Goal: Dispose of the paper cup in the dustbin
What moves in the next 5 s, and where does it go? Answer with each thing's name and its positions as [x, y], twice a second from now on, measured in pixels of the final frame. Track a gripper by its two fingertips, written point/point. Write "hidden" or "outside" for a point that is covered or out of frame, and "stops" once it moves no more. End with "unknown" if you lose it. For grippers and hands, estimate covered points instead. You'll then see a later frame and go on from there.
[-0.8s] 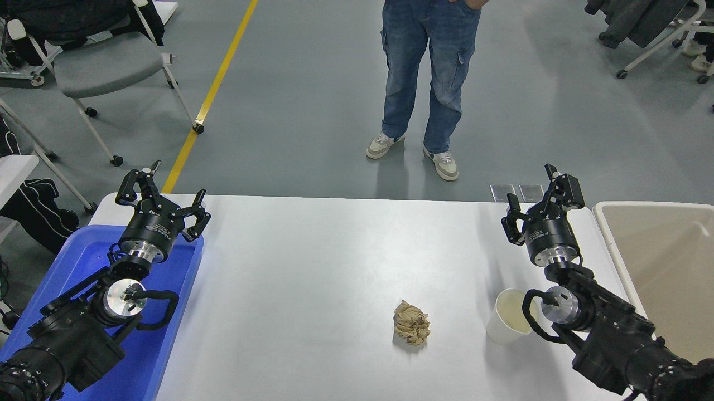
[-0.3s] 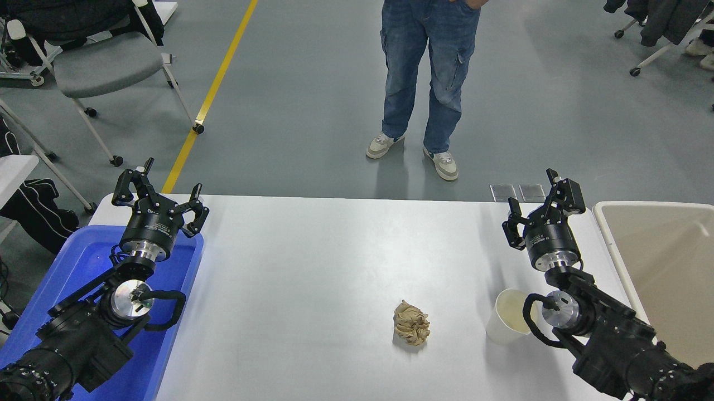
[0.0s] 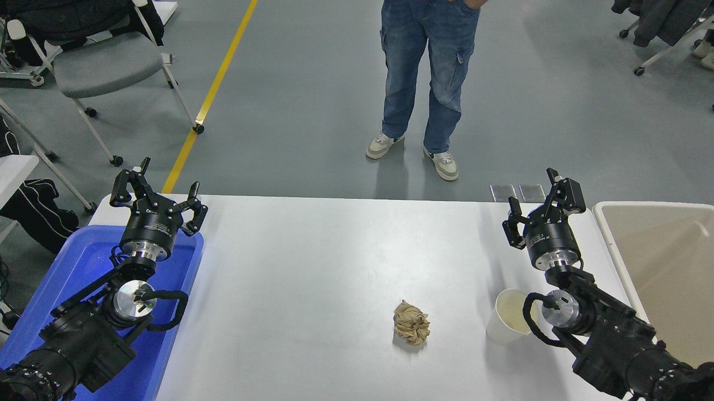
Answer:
white paper cup: [512, 316] [512, 316] [512, 316] [512, 316] [512, 316] [512, 316] [512, 316] [511, 316] [511, 316] [514, 314] [517, 296]
right gripper: [511, 198]/[549, 169] [511, 198]/[549, 169] [511, 200]/[549, 171] [522, 194]/[557, 159] [526, 208]/[538, 167] [518, 254]/[525, 237] [509, 297]/[515, 302] [505, 312]/[512, 318] [514, 310]/[520, 318] [522, 305]/[530, 317] [529, 285]/[538, 297]

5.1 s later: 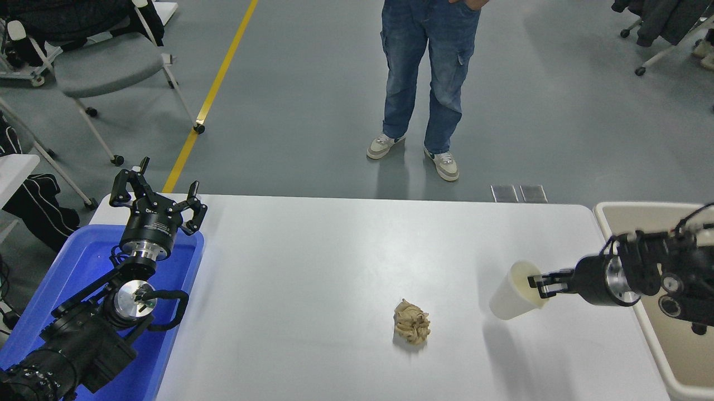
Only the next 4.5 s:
white paper cup: [518, 291] [550, 228] [590, 204] [668, 219] [698, 270] [703, 291] [696, 306] [679, 324] hidden hidden
right gripper: [530, 280]/[540, 291] [563, 217]/[579, 222] [606, 194]/[623, 195] [683, 204]/[701, 206] outside outside outside [708, 297]/[713, 311] outside outside

